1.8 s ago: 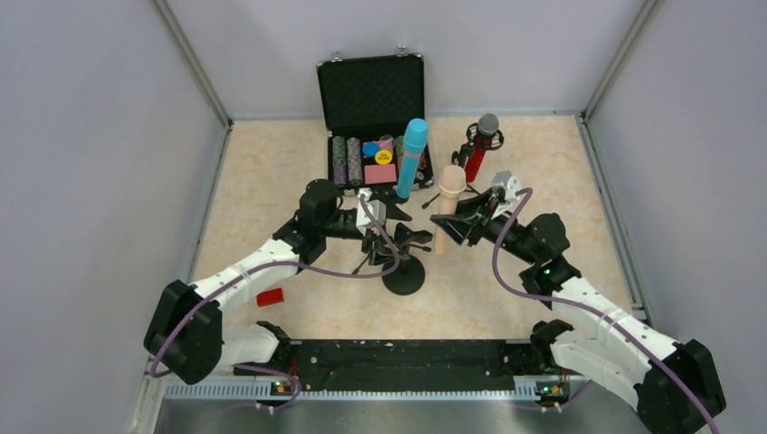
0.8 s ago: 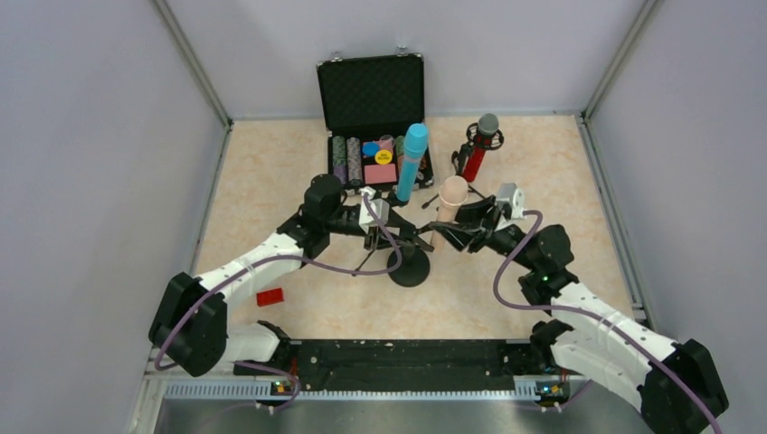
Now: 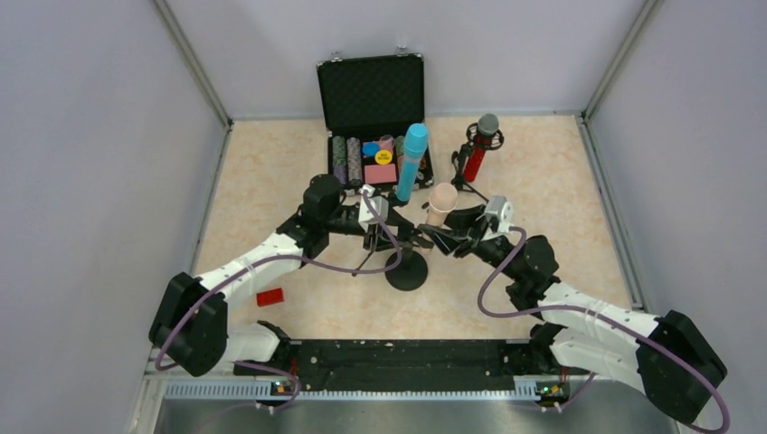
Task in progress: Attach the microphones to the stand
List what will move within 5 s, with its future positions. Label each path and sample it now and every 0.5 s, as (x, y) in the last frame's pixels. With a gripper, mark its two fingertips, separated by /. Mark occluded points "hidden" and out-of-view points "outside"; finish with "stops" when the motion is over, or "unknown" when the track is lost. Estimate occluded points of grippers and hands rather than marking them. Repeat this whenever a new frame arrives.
robot's left gripper: (414, 228)/(413, 243) (413, 227)/(412, 243) (414, 213)/(414, 250) (403, 207)/(408, 246) (383, 222)/(394, 260) (385, 236)/(397, 266) (403, 233)/(410, 260) (413, 236)/(416, 250) (414, 239)/(416, 247) (414, 235)/(415, 244) (411, 230)/(412, 239)
robot's right gripper: (420, 222)/(426, 211) (417, 221)/(424, 210) (414, 222)/(422, 209) (407, 237)/(426, 207) (413, 235)/(434, 205) (411, 240)/(432, 211) (410, 239)/(430, 210) (410, 240)/(430, 211) (413, 242)/(434, 213) (425, 248)/(448, 219) (422, 264)/(440, 234)

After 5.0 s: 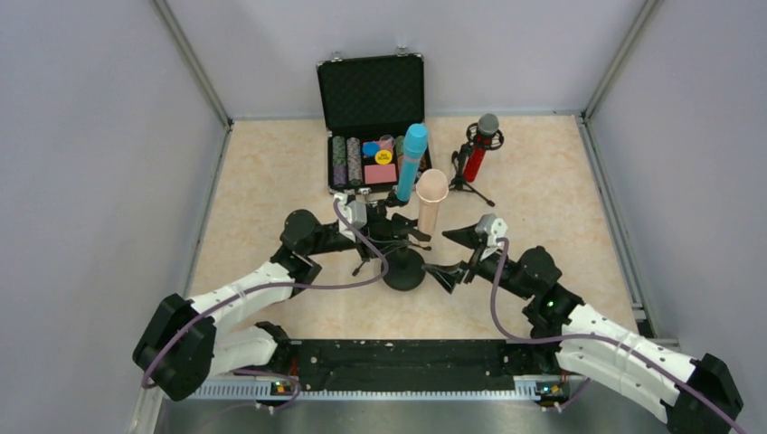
beige microphone: (429, 201) (433, 198) (433, 190) (430, 180) (427, 171) (424, 162) (391, 146) (359, 130) (346, 122) (334, 124) (331, 123)
black round-base microphone stand: (405, 257) (410, 260) (417, 255) (411, 252) (404, 250) (397, 248) (372, 238) (350, 226) (341, 211) stops
robot's left gripper: (411, 230)/(412, 239) (414, 226)/(415, 236) (418, 221)/(419, 231) (410, 217)/(410, 229) (409, 210)/(411, 220) (403, 207)/(407, 216) (364, 187)/(370, 194) (342, 177)/(349, 183) (332, 166)/(340, 170) (324, 169)/(336, 175) (307, 163)/(341, 176)
robot's right gripper: (422, 263)/(441, 233) (412, 268)/(427, 240) (406, 269)/(419, 242) (406, 272)/(420, 247) (409, 271)/(425, 244) (411, 271)/(427, 246) stops

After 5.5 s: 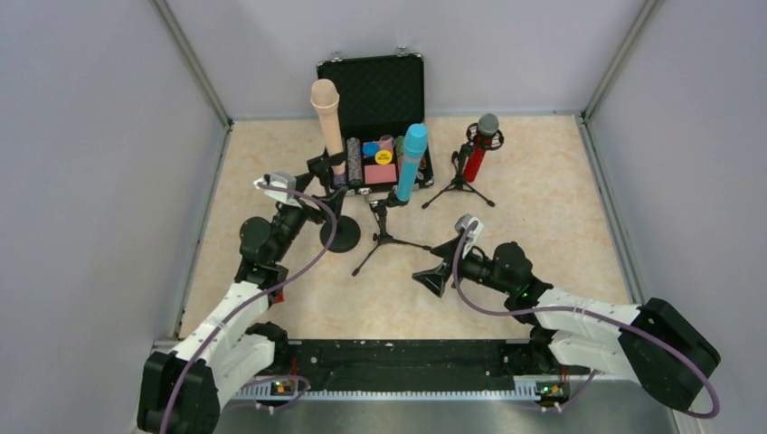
robot's left gripper: (313, 173)/(345, 185) (317, 198)/(346, 206) (288, 213)/(321, 210) (259, 218)/(290, 207) (257, 223)/(288, 215) (267, 208)/(299, 206) stops
robot's right gripper: (413, 273)/(429, 250) (423, 256)/(436, 239) (459, 233)/(478, 229) (472, 230)/(497, 229) (502, 218)/(535, 220) (518, 218)/(553, 223) (531, 199)/(568, 205) (520, 211)/(555, 216) (533, 200)/(570, 207) (532, 208)/(568, 216) (514, 216)/(549, 220)

